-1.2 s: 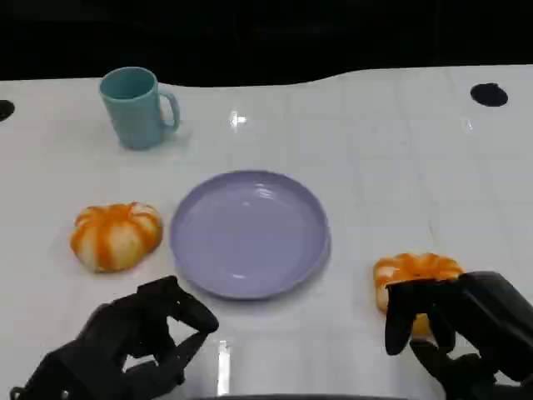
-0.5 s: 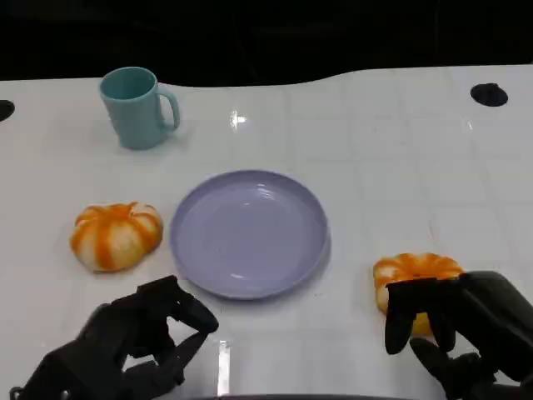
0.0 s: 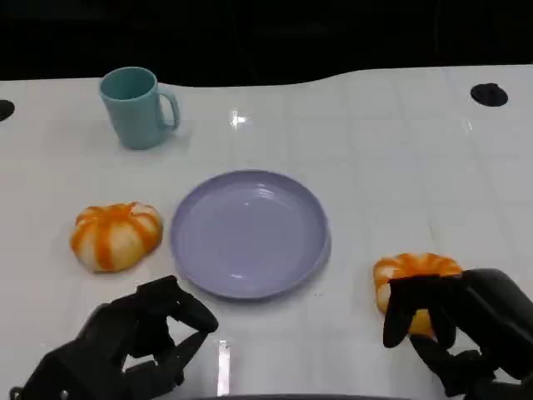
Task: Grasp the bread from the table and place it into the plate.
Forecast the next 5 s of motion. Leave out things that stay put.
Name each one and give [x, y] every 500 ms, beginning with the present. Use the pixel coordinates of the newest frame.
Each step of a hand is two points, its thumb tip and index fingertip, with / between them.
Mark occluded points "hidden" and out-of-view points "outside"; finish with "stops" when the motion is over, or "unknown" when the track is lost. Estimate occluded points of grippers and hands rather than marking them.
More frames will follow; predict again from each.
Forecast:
orange striped bread roll: [421, 294] [421, 294] [421, 294] [421, 294] [419, 290] [418, 265] [425, 247] [412, 221] [357, 196] [295, 190] [270, 183]
left robot hand: [204, 333]/[214, 327] [202, 333]/[212, 326] [203, 332]/[214, 325] [204, 332]/[215, 325] [205, 331]/[216, 324] [206, 331]/[216, 324] [207, 330]/[217, 323] [209, 330]/[219, 323] [210, 330]/[220, 323] [213, 331]/[224, 324] [215, 331]/[226, 324]
right robot hand: [412, 338]/[390, 343] [416, 322]/[376, 277] [413, 317]/[379, 271] [410, 313]/[381, 264] [405, 304]/[382, 255] [400, 280]/[381, 243] [399, 265]/[393, 243] [383, 239]/[387, 226] [343, 222]/[338, 215] [283, 218]/[278, 210] [260, 228]/[247, 195]

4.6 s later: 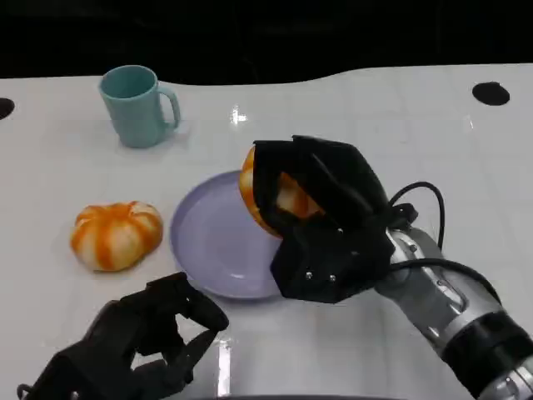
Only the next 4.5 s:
orange striped bread roll: [282, 190] [266, 181] [251, 172] [228, 193] [216, 207] stops
right robot hand: [270, 217]/[266, 209] [258, 231]/[243, 191] [247, 244]/[220, 173] [252, 244]/[223, 166] [258, 241]/[229, 170] [289, 244]/[262, 208] [352, 266]/[331, 264] [394, 292]/[374, 296] [405, 308]/[384, 310] [414, 321]/[391, 322]

